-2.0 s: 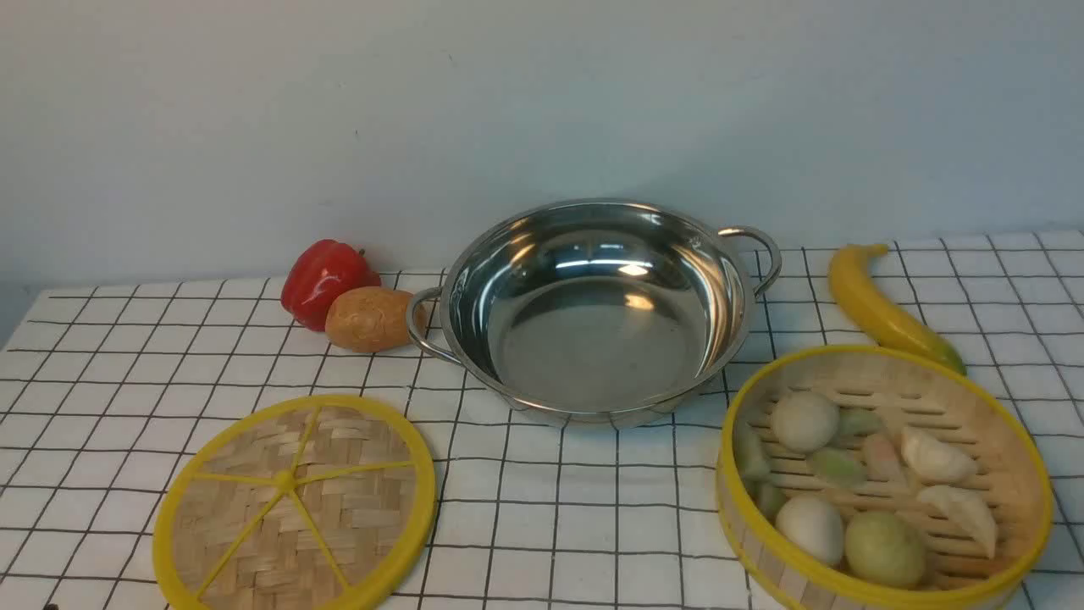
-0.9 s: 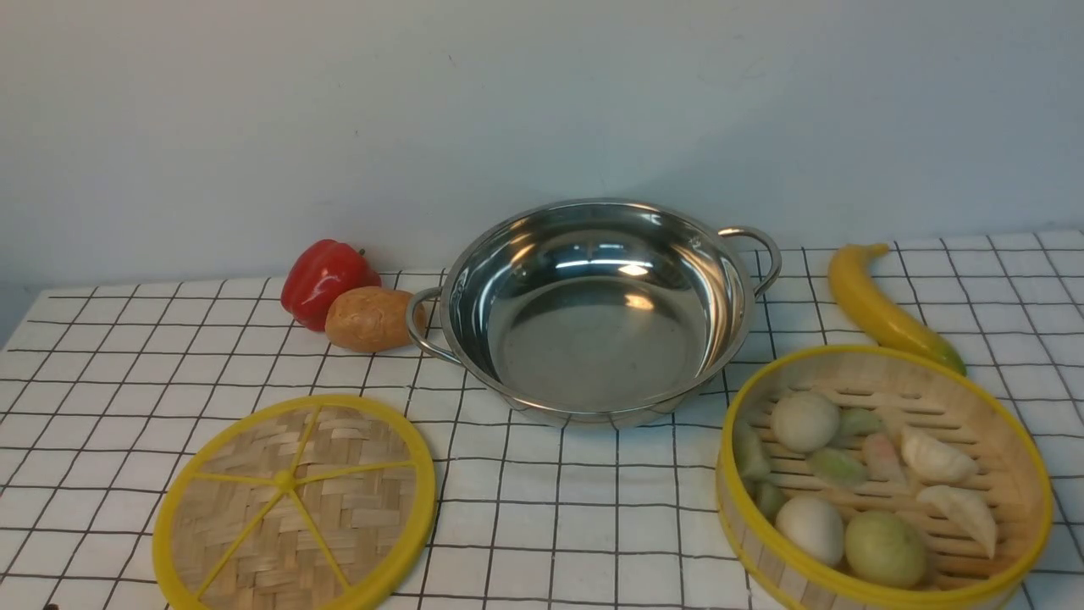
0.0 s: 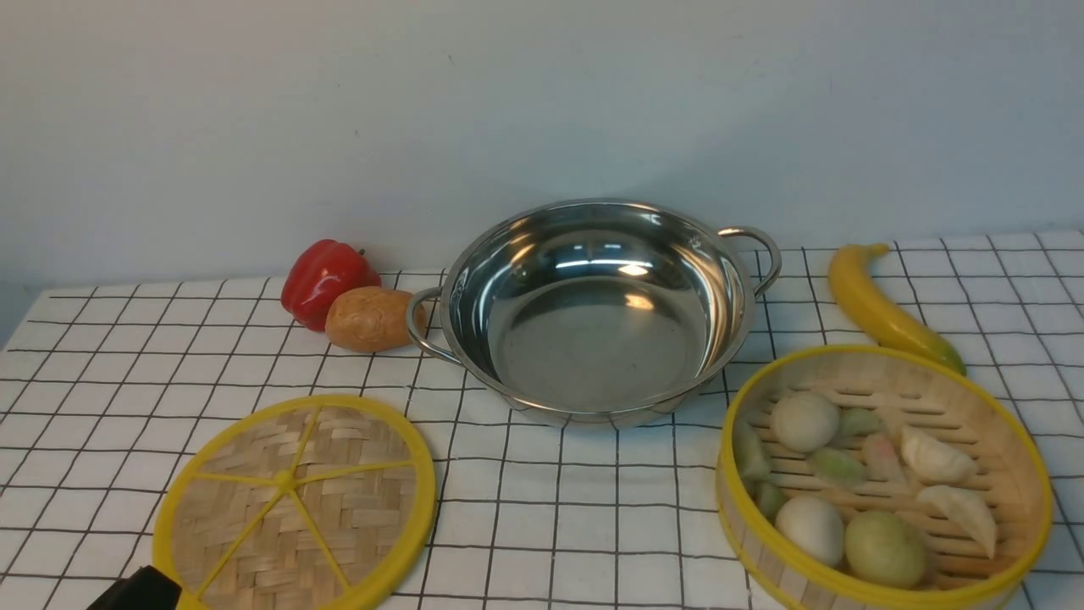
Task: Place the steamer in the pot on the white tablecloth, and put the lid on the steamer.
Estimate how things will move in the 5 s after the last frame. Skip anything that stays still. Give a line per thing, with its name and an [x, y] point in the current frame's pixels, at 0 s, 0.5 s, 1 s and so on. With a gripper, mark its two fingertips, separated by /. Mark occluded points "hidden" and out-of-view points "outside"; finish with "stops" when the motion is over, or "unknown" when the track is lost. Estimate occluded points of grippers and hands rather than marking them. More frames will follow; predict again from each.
bamboo steamer with dumplings: [884, 485] [884, 485] [884, 485] [884, 485] [884, 485] [891, 483] [787, 397] [683, 310] [579, 224] [597, 282] [599, 303]
robot's left gripper: [124, 594]/[148, 583] [34, 556]/[42, 536] outside [214, 486]/[248, 481] [314, 465]/[331, 466] stops
robot's right gripper: outside outside outside outside [1045, 458]/outside [1029, 483]/[1042, 485] [1067, 399]/[1081, 400] [784, 254]/[795, 254] [692, 190]/[702, 189] [716, 247]/[725, 246] [703, 270]/[713, 269]

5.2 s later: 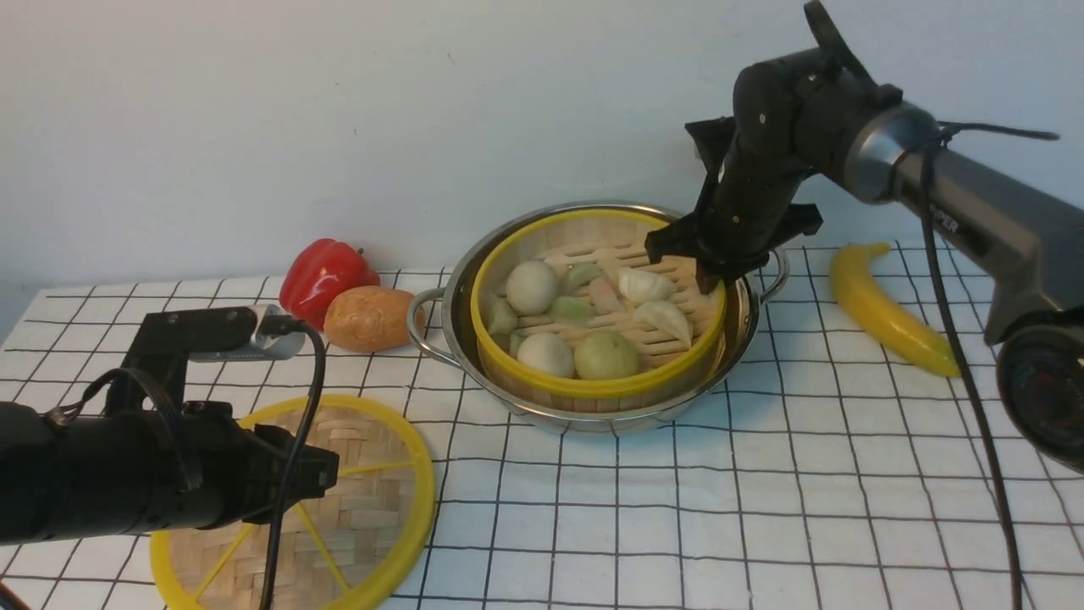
robot's left gripper: [312, 465]/[331, 466] [298, 459]/[333, 461] [263, 431]/[302, 432] [269, 450]/[307, 448] [255, 450]/[293, 451] [259, 471]/[297, 472] [267, 471]/[288, 471] [277, 469]/[277, 469] [272, 455]/[273, 455] [245, 459]/[301, 460] [256, 439]/[302, 440]
robot's right gripper: [700, 286]/[709, 285] [683, 286]/[716, 283] [662, 191]/[718, 188] outside outside outside outside outside outside stops

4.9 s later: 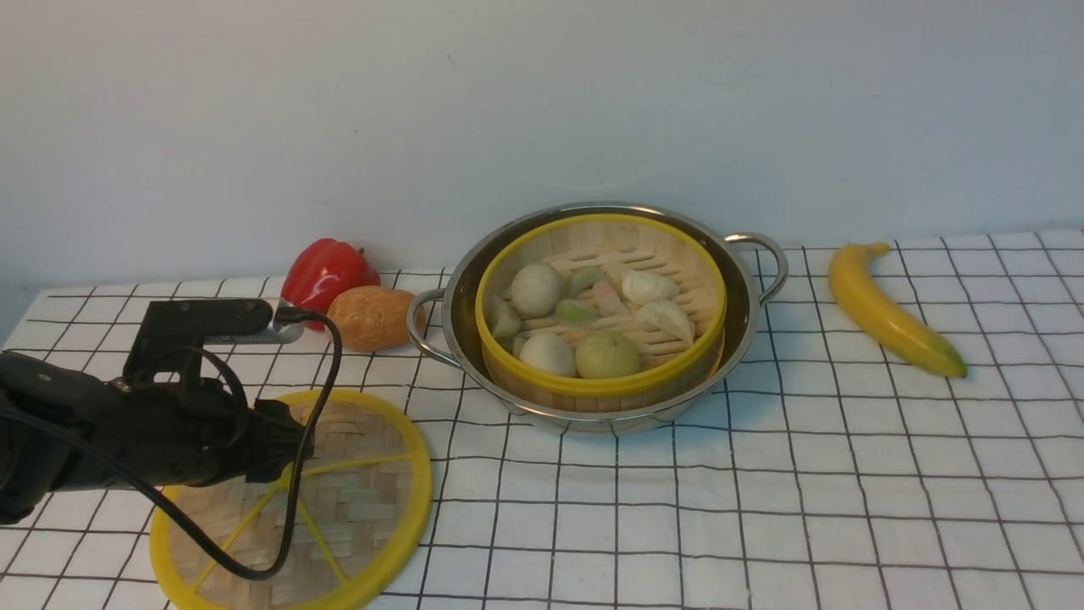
yellow-rimmed woven lid: [291, 503] [291, 503] [287, 494] [280, 479] [324, 405] [446, 316] [551, 263] [588, 276] [600, 283] [600, 297] [600, 298]
robot's left gripper: [251, 437]/[302, 438] [266, 445]/[305, 446] [273, 470]/[311, 471] [278, 465]/[294, 466] [255, 314]/[273, 316] [518, 203]/[533, 206] [568, 209]/[583, 215] [586, 230]/[601, 236] [599, 241]/[614, 246] [600, 251]/[614, 255] [602, 254]/[616, 259]

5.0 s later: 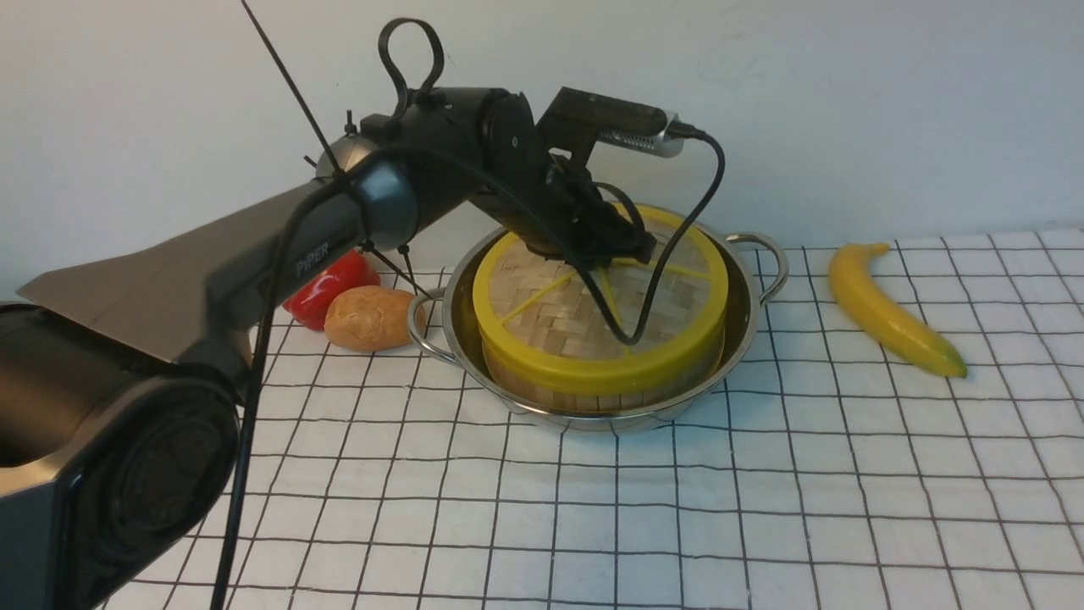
robot's left gripper: [602, 254]/[616, 259] [598, 256]/[619, 263] [511, 143]/[569, 171] [329, 50]/[329, 50] [111, 330]/[111, 330] [118, 464]/[120, 466] [109, 460]/[118, 466] outside outside outside outside

